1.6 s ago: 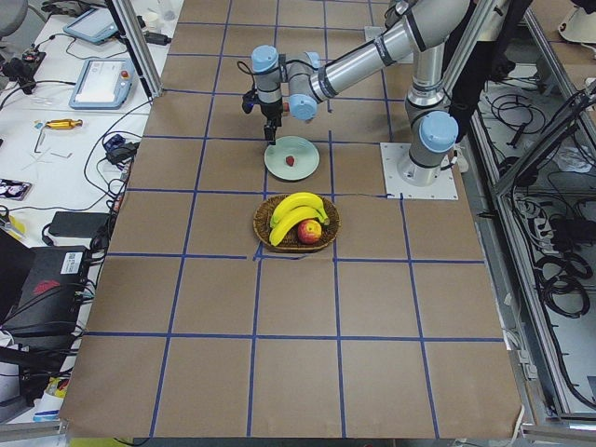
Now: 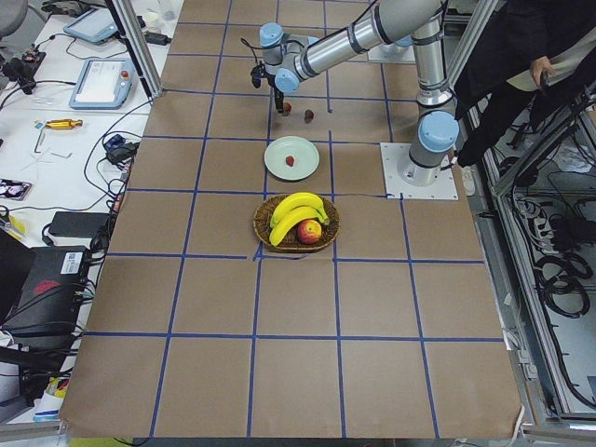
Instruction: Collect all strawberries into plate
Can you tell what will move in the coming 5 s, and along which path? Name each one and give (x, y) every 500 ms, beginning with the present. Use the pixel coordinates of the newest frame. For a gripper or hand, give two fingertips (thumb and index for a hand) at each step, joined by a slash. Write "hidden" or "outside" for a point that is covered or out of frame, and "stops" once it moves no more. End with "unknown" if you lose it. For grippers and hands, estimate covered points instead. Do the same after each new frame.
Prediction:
red strawberry: (286, 109) (285, 108) (284, 107) (286, 115) (289, 134) (292, 144) stops
human hand: (554, 75)/(540, 87) (552, 72)/(538, 85) (550, 70)/(536, 83) (546, 58)/(533, 71) (540, 32)/(529, 46) (536, 19)/(526, 33) outside outside outside outside outside
robot's left gripper: (282, 113)/(282, 99) (286, 114)/(286, 106) (284, 111)/(284, 106) (287, 127)/(287, 122) (292, 146)/(293, 140) (293, 146)/(293, 137) (293, 127)/(294, 113) (302, 116)/(302, 102) (308, 118)/(308, 105) (309, 121)/(308, 109) (309, 120)/(309, 115)

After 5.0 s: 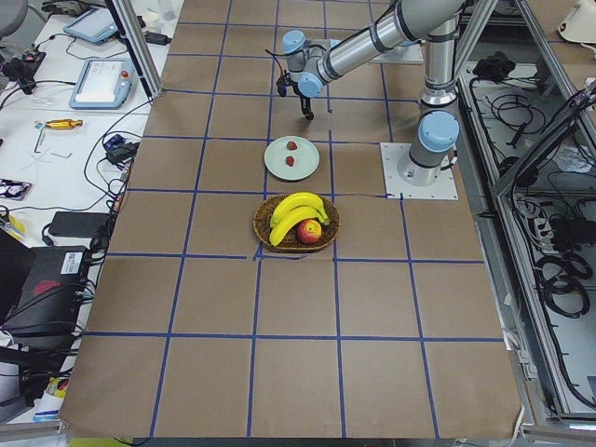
dark red strawberry with green top: (308, 115) (302, 123) (295, 130) (298, 139) (304, 148) (309, 157) stops
robot's left gripper: (309, 119)/(309, 114) (304, 119)/(304, 115) (294, 133)/(295, 128) (300, 154)/(301, 148) (296, 156)/(299, 142) (277, 121)/(282, 103) (270, 75)/(276, 57) (263, 65)/(268, 47) (266, 70)/(270, 52) (270, 66)/(273, 46) (275, 69)/(278, 50)

